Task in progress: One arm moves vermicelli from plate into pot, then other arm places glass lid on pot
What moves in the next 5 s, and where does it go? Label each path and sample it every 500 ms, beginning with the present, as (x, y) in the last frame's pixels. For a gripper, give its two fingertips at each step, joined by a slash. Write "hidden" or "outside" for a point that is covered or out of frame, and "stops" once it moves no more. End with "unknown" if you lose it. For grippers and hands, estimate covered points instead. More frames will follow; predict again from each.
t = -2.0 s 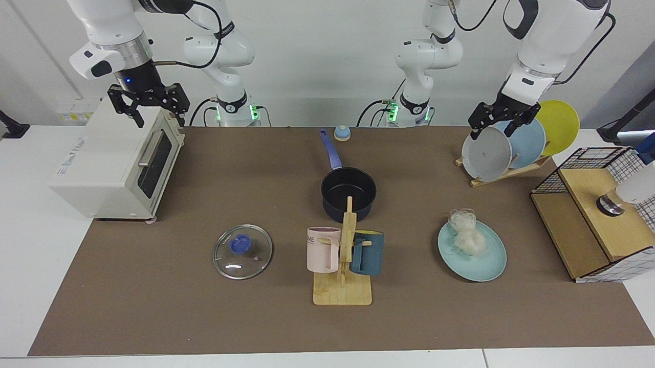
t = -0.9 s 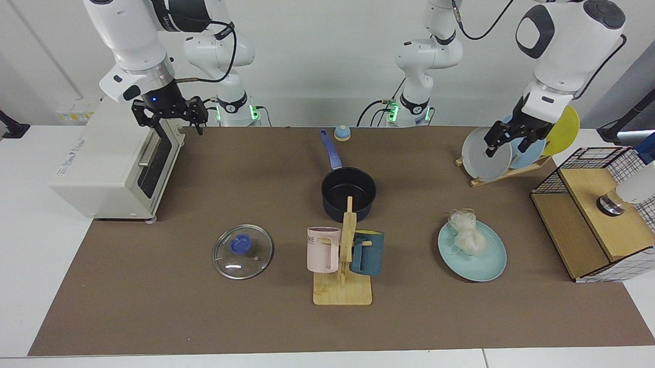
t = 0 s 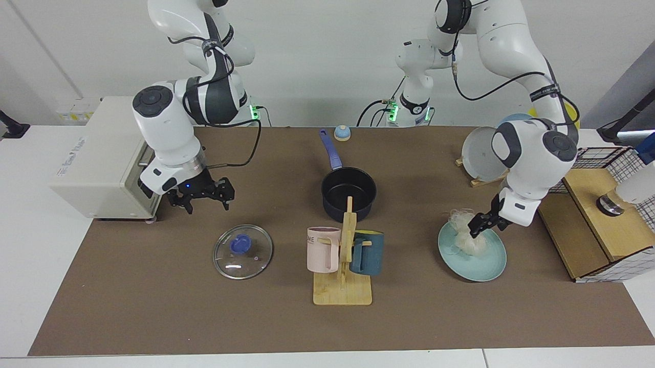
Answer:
white vermicelli bundle: (467, 233) (467, 233) (470, 234) (484, 215) (455, 187) (378, 175) (355, 187) (351, 194) stops
glass lid with blue knob: (243, 251) (243, 251) (243, 251) (243, 251) (243, 251) (243, 251) (242, 251) (237, 240) (233, 207) (256, 176) (301, 168)
robot's left gripper: (472, 236)/(498, 229) (453, 240)/(477, 233) (460, 239)/(472, 235) (468, 210)/(479, 205) (404, 179)/(416, 176) (359, 175)/(371, 174) (341, 186)/(353, 186) (342, 197)/(353, 196) (339, 194)/(363, 190) (368, 181)/(395, 176) (449, 156)/(478, 152)
robot's right gripper: (194, 213)/(227, 209) (214, 239)/(246, 236) (225, 252)/(255, 249) (224, 252)/(255, 249) (226, 250)/(256, 247) (230, 250)/(253, 247) (236, 250)/(250, 248) (228, 239)/(244, 237) (225, 200)/(241, 198) (241, 175)/(255, 174) (305, 164)/(319, 164)

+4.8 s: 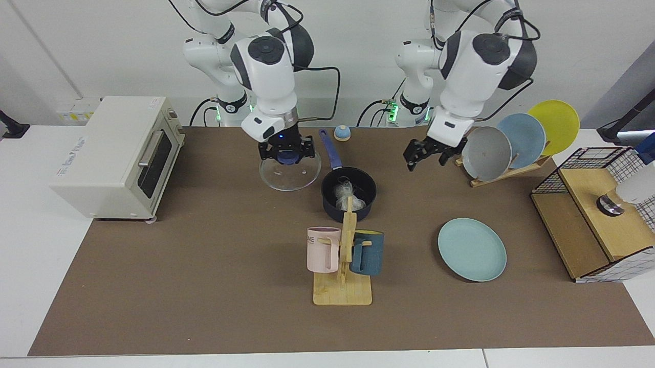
glass lid with blue knob: (290, 168) (320, 168) (350, 186) stops
robot's left gripper: (418, 167)/(447, 162) (479, 150)/(509, 148) stops
robot's right gripper: (288, 165)/(302, 165) (332, 175)/(345, 177) (344, 185)/(357, 187) (346, 188)/(359, 190) (345, 188)/(358, 190) (344, 188)/(357, 189) (343, 187)/(356, 189) (341, 187)/(357, 189) (333, 181)/(361, 186) (329, 164)/(360, 167) (241, 167)/(276, 167)

